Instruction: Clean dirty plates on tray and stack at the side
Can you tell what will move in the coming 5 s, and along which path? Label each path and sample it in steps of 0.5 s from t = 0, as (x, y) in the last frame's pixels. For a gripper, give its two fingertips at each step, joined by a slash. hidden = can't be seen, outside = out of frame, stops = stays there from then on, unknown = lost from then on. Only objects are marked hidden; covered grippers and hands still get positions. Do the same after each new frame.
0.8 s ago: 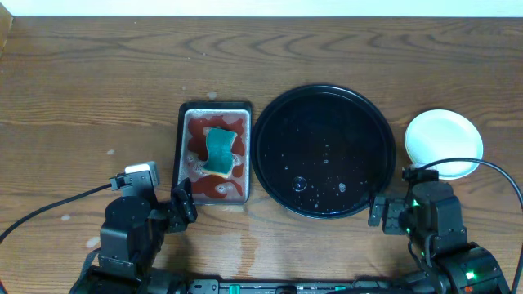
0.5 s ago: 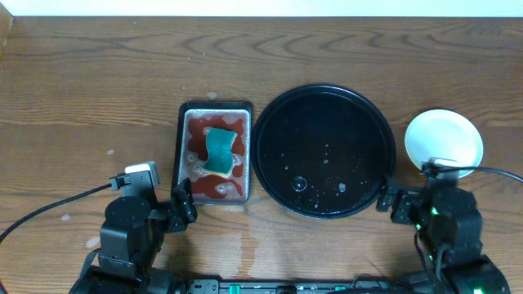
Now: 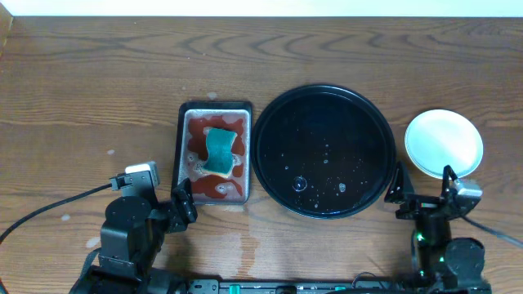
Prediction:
robot's left gripper: (153, 186)/(189, 181) (153, 186)/(189, 181) (153, 186)/(189, 181) (153, 186)/(189, 181) (148, 195)/(184, 190) (145, 182)/(179, 176) (148, 159)/(183, 159) (157, 167)/(191, 167) stops
robot's right gripper: (401, 161)/(445, 165) (393, 164)/(437, 168) (388, 166)/(433, 167) stops

